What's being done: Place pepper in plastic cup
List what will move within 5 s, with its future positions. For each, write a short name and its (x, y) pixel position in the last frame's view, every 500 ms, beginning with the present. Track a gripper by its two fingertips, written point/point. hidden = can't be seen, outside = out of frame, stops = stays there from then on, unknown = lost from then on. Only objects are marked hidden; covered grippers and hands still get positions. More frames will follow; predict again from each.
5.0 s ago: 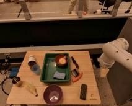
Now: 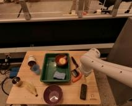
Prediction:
orange-red pepper: (78, 78) (78, 78) (78, 78) (78, 78) (78, 78) (79, 78) (79, 79) (80, 80) (81, 82) stops
black-handled kitchen utensil: (75, 67) (75, 67) (75, 67) (75, 67) (75, 68) (75, 68) (75, 69) (75, 69) (76, 71) stops
black remote control: (83, 92) (83, 92) (83, 92) (83, 92) (83, 92) (83, 90) (83, 89) (83, 89) (83, 89) stops
robot's right gripper: (87, 83)/(77, 71) (84, 85)/(76, 73) (82, 82)/(75, 73) (80, 84)/(72, 74) (78, 80)/(73, 73) (82, 85)/(73, 73) (82, 87)/(75, 76) (81, 84)/(77, 78) (82, 83)/(78, 76) (85, 82)/(80, 74) (85, 83)/(81, 75)

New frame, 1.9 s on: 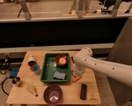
orange-red pepper: (78, 78) (78, 78) (79, 79) (79, 80) (81, 82) stops
black-handled kitchen utensil: (75, 67) (75, 68) (75, 69) (75, 69) (76, 71) stops
black remote control: (83, 92) (83, 91) (83, 90) (83, 88) (83, 89) stops
robot's right gripper: (78, 80)/(73, 74) (81, 84)/(73, 72) (82, 88)/(74, 76) (81, 84)/(77, 78) (82, 83)/(77, 76) (84, 83)/(79, 74) (86, 83)/(81, 74) (83, 86)/(78, 78) (82, 87)/(76, 79) (81, 87)/(76, 80) (80, 87)/(76, 81)

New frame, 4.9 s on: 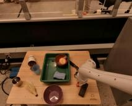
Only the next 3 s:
black remote control: (83, 90) (83, 90) (84, 90) (85, 91) (85, 92) (86, 92) (86, 93)
robot's right gripper: (80, 87)/(76, 80) (80, 88)/(76, 81) (80, 88)/(76, 81) (82, 90)/(75, 80) (82, 89)/(76, 81) (80, 86)/(79, 85) (80, 83)/(80, 83)

